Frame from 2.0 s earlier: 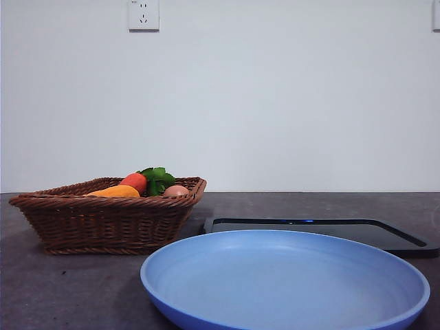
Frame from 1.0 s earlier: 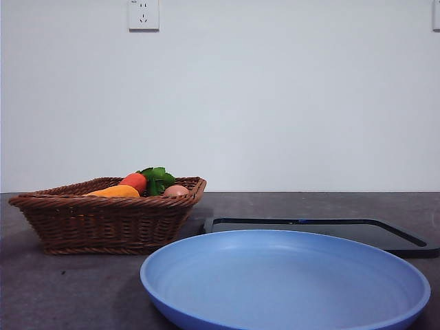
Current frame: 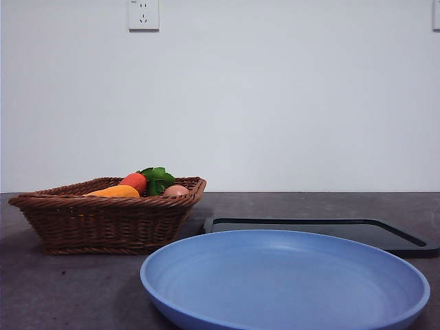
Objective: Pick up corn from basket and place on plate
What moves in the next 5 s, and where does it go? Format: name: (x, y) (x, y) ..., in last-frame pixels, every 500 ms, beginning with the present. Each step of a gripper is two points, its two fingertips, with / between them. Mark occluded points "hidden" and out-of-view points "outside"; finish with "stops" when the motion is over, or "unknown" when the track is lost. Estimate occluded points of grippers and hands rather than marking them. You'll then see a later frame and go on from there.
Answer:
blue plate: (285, 286) (285, 286) (285, 286) (285, 286) (291, 288) (305, 197) (318, 141) (324, 127) (308, 137) (266, 160) (252, 164)
orange-yellow corn cob: (109, 201) (109, 201) (109, 201) (109, 201) (109, 201) (109, 201) (109, 201) (109, 201) (129, 172) (175, 101) (222, 117)
left gripper: outside outside outside outside (0, 58)/(8, 43) (35, 120)/(79, 108) (70, 178)/(114, 177) (84, 200)/(118, 203) (103, 171)/(133, 171) (149, 101)/(188, 94) (196, 114)/(240, 109)
right gripper: outside (427, 101)/(436, 128) (376, 195)/(415, 219) (364, 259)/(384, 271) (370, 263)/(379, 271) (395, 173)/(404, 181) (407, 127)/(415, 137) (410, 115)/(419, 125) (393, 126)/(401, 135) (349, 154)/(357, 160) (332, 163)/(340, 167)

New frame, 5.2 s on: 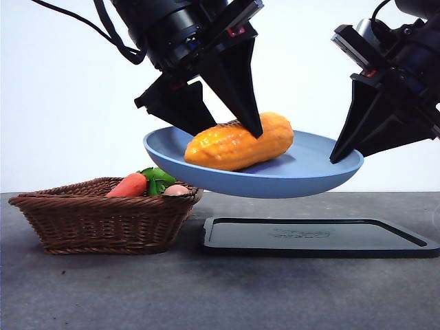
blue plate: (253, 161) (254, 163) (257, 164) (270, 164) (296, 167) (298, 198) (298, 219) stops
orange-yellow corn cob: (240, 142) (249, 147) (265, 153) (290, 159) (311, 166) (310, 196) (308, 216) stops
left gripper: (213, 139)/(259, 135) (215, 144)/(266, 127) (214, 128)/(267, 95) (218, 91)/(270, 51) (219, 78)/(271, 36) (219, 78)/(271, 36) (219, 78)/(271, 36) (218, 79)/(271, 36) (218, 79)/(268, 39) (223, 74)/(254, 49) (233, 65)/(238, 61)
right gripper: (333, 162)/(340, 166) (333, 163)/(341, 166) (336, 164)/(343, 167) (346, 163)/(353, 167) (366, 167)/(372, 171) (361, 198)/(367, 201) (359, 218)/(367, 223) (361, 204)/(379, 216) (379, 134)/(406, 150) (422, 34)/(439, 53) (439, 36)/(439, 55)

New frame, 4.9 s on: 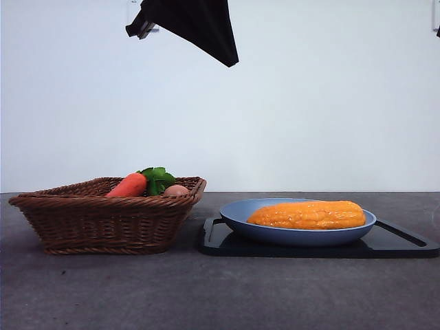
left gripper: (231, 66)/(236, 62) (246, 55)/(251, 50) (265, 39)/(269, 34) outside outside outside outside outside outside outside outside

